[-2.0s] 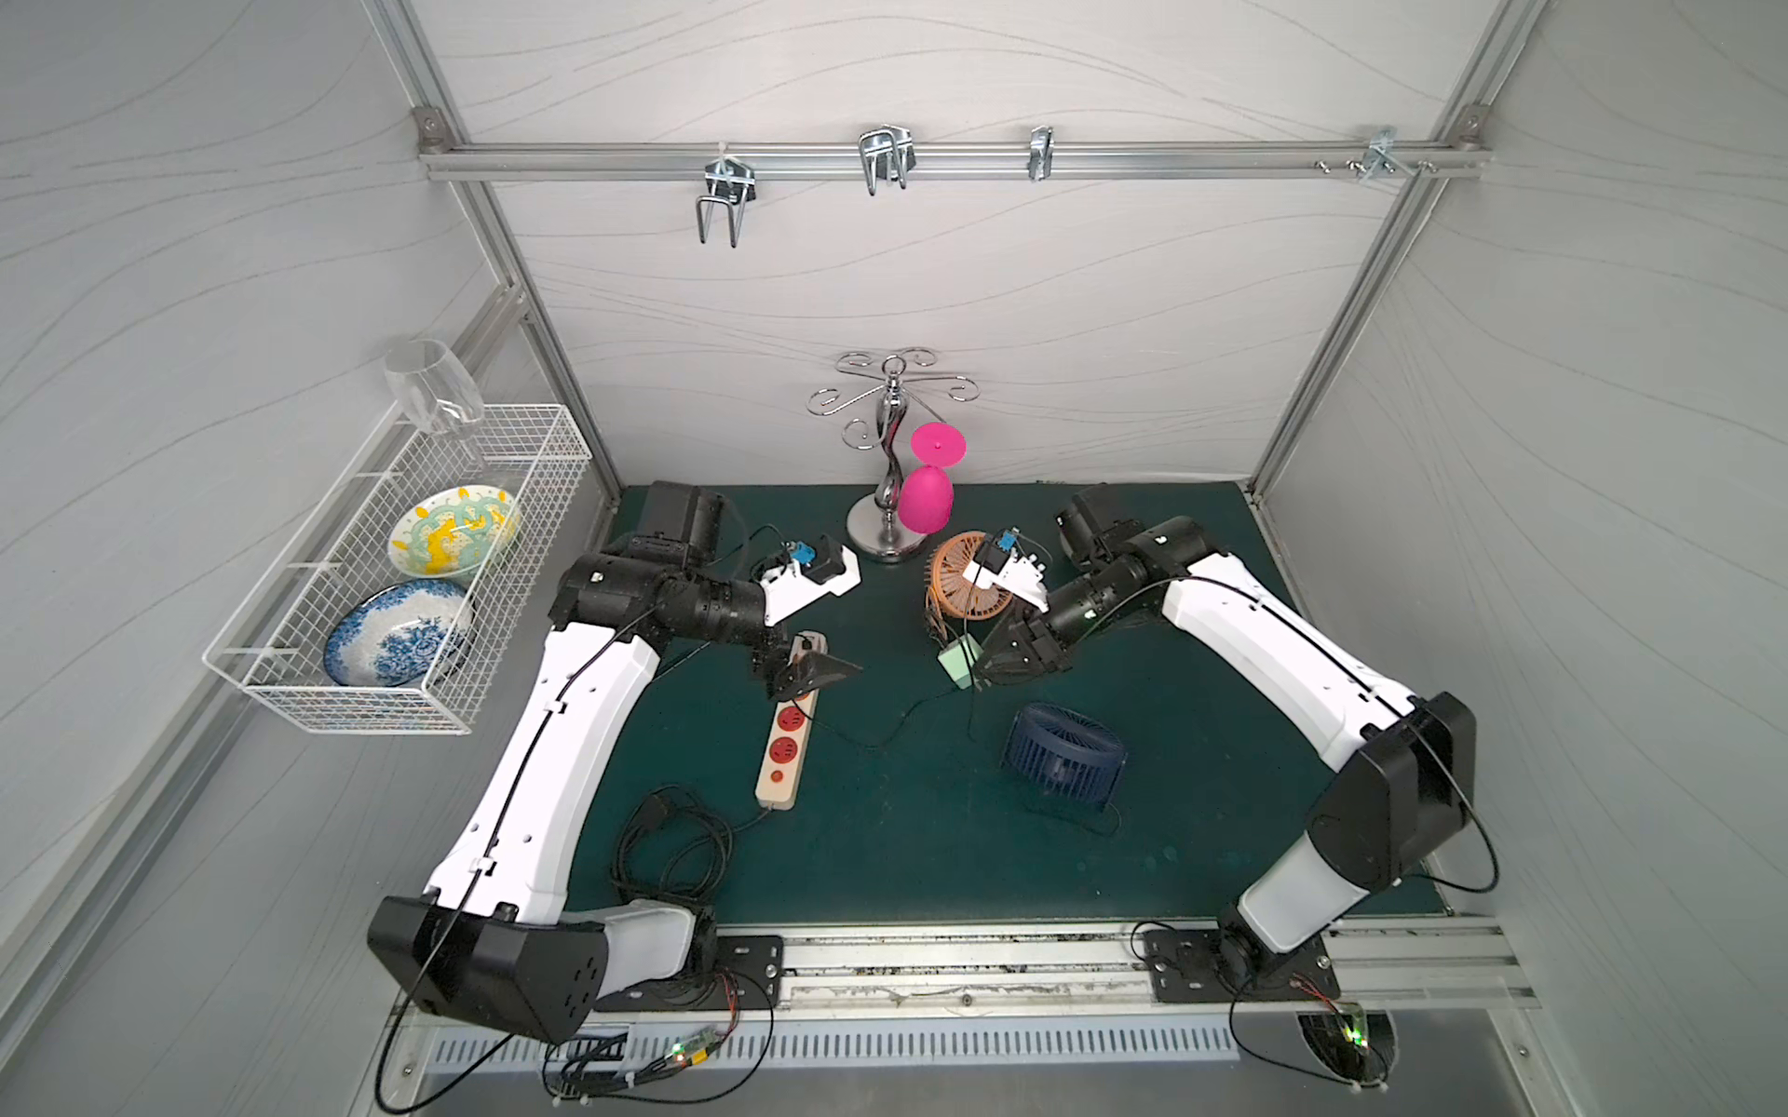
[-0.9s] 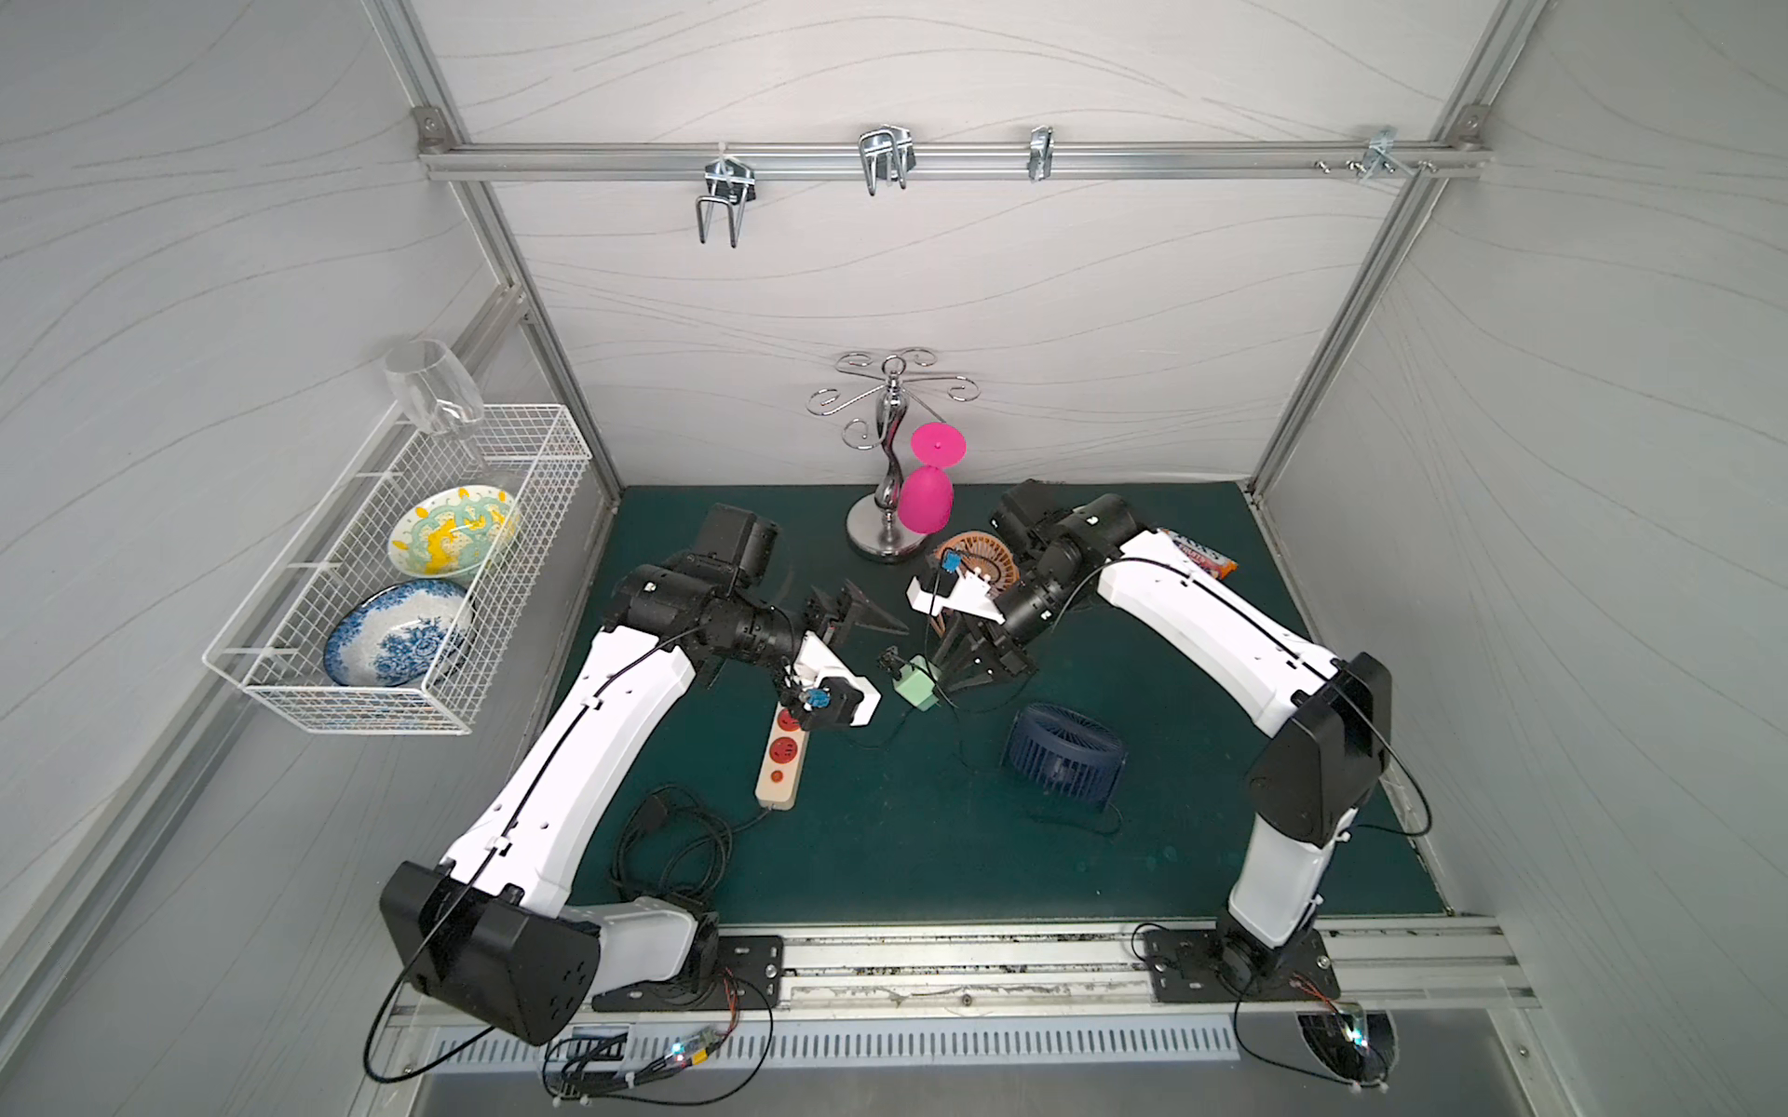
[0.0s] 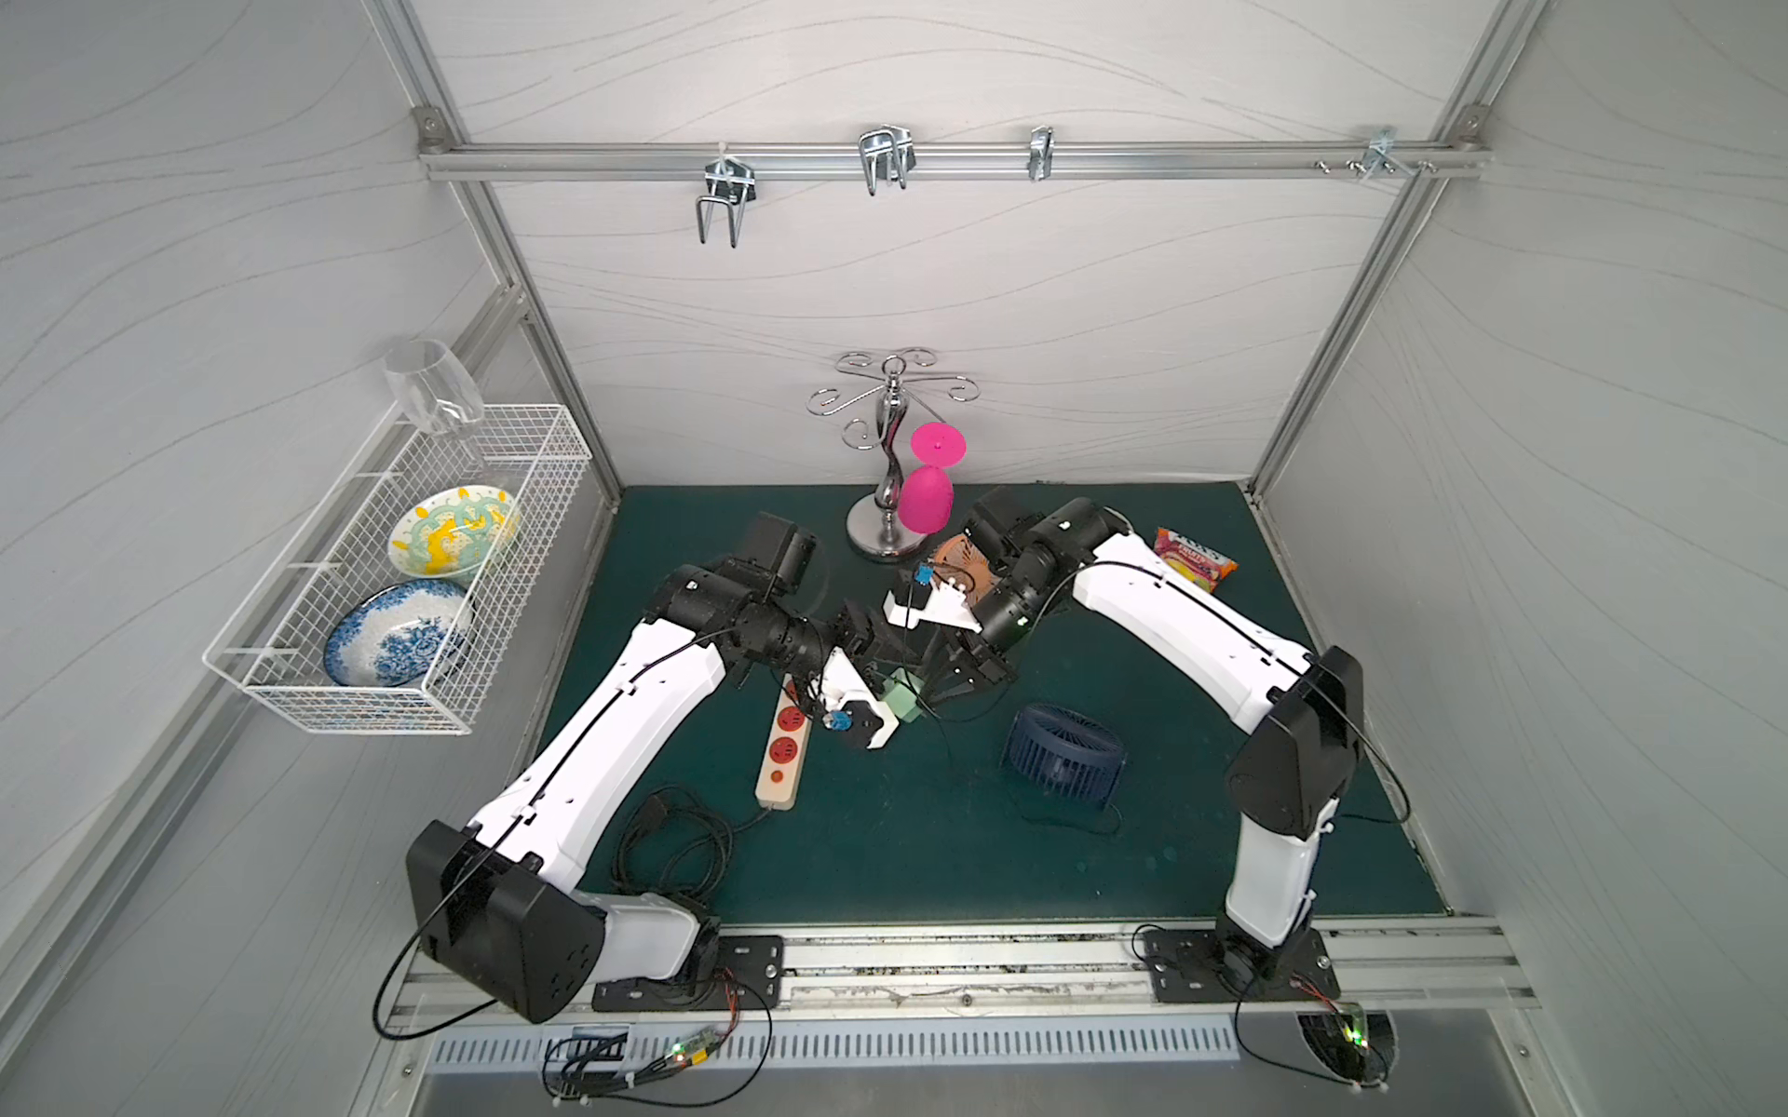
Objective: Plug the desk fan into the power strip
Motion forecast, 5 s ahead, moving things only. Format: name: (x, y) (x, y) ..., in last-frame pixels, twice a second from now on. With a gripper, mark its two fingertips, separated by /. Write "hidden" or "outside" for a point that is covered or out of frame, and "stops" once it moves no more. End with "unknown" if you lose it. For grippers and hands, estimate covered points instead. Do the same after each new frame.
green plug adapter: (900, 698) (900, 698) (902, 696) (883, 688) hidden hidden hidden hidden hidden (788, 707) (788, 709)
left gripper: (880, 712)/(925, 659) (890, 707)/(920, 674) (894, 704)/(914, 681) (875, 699)/(894, 679) (812, 699)/(829, 680) (761, 715)/(773, 698) (750, 713)/(765, 701) (758, 693)/(778, 689) (768, 698)/(791, 699) (773, 706)/(798, 708) (774, 709)/(801, 711)
right gripper: (916, 704)/(908, 681) (916, 704)/(908, 681) (933, 706)/(915, 674) (1025, 682)/(1008, 649) (1111, 691)/(1092, 657) (1146, 707)/(1134, 674) stops

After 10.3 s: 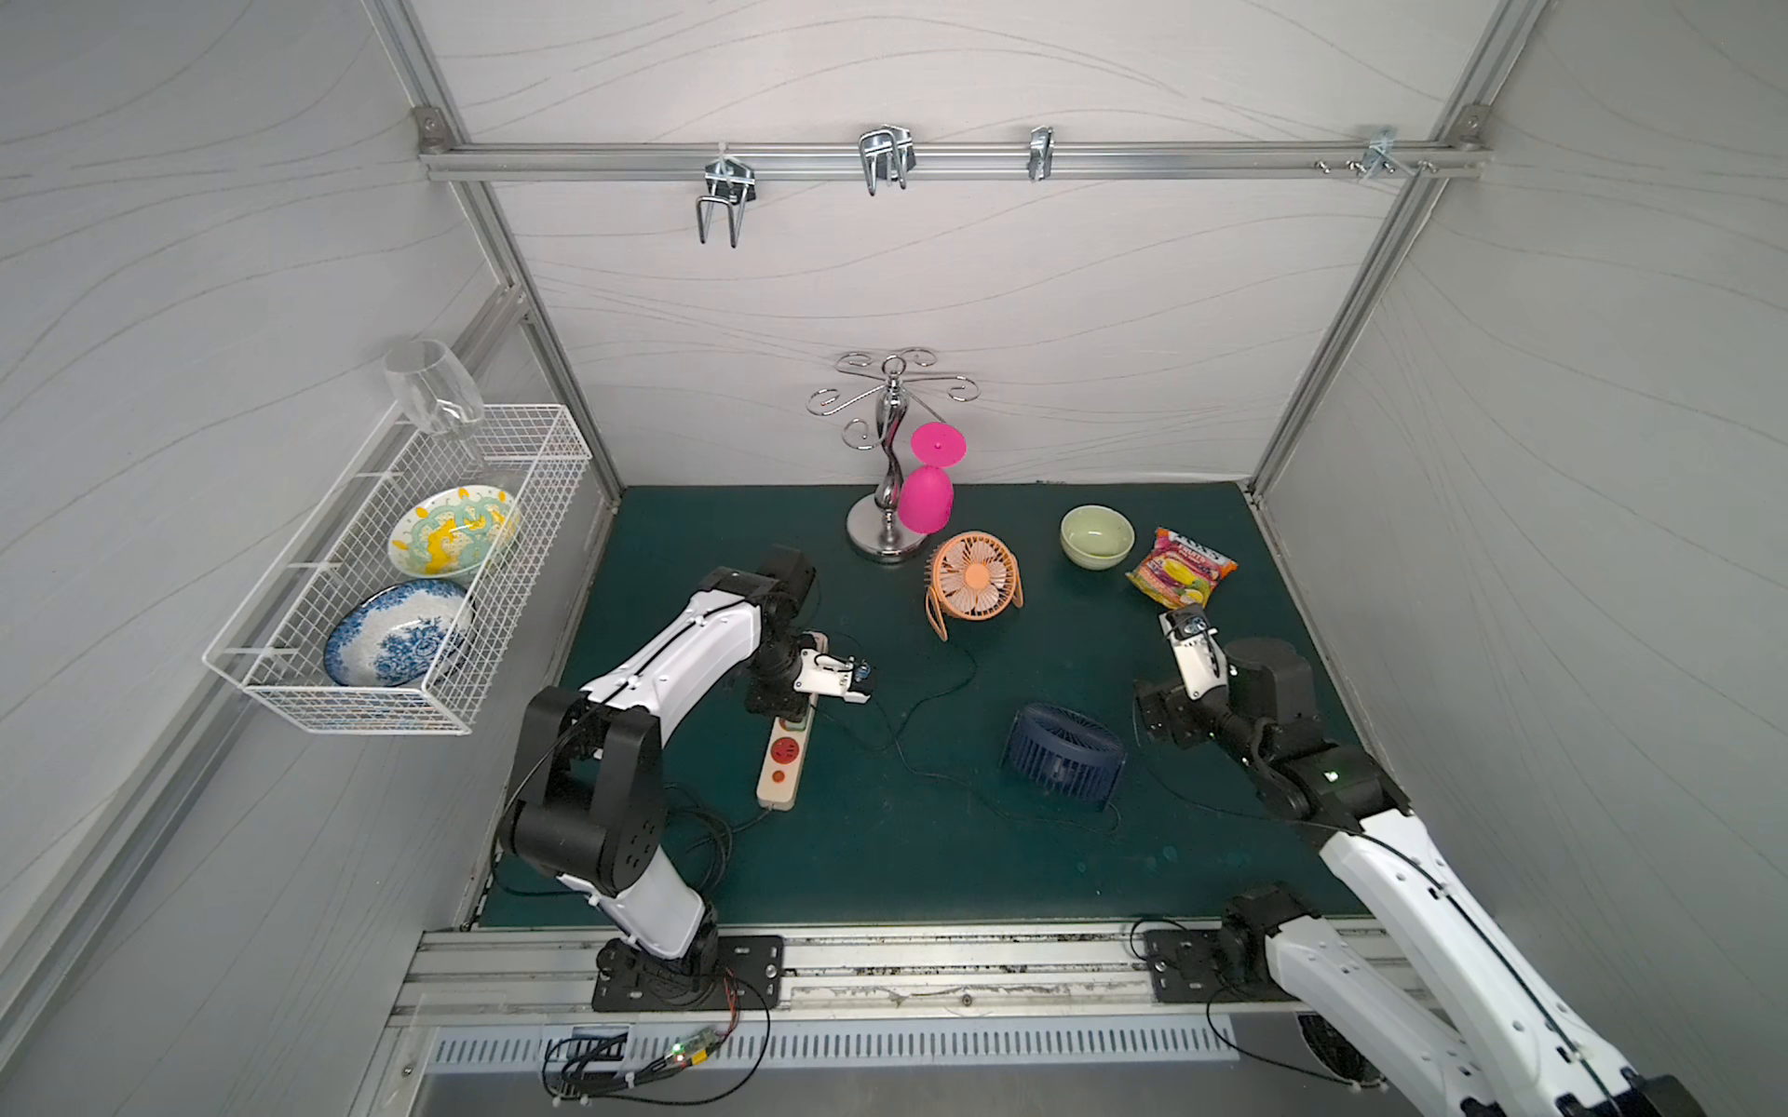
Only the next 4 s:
left gripper: (768, 712)/(793, 715) (768, 712)/(793, 715) (772, 722)/(795, 722) (763, 718)/(785, 702) (746, 701)/(765, 662) (746, 681)/(749, 639) (755, 685)/(757, 642) (764, 682)/(765, 638) (771, 687)/(771, 648)
right gripper: (1143, 732)/(1134, 695) (1143, 732)/(1134, 695) (1141, 728)/(1133, 690) (1143, 708)/(1136, 669) (1148, 679)/(1143, 639) (1164, 660)/(1164, 620) (1158, 667)/(1159, 627) stops

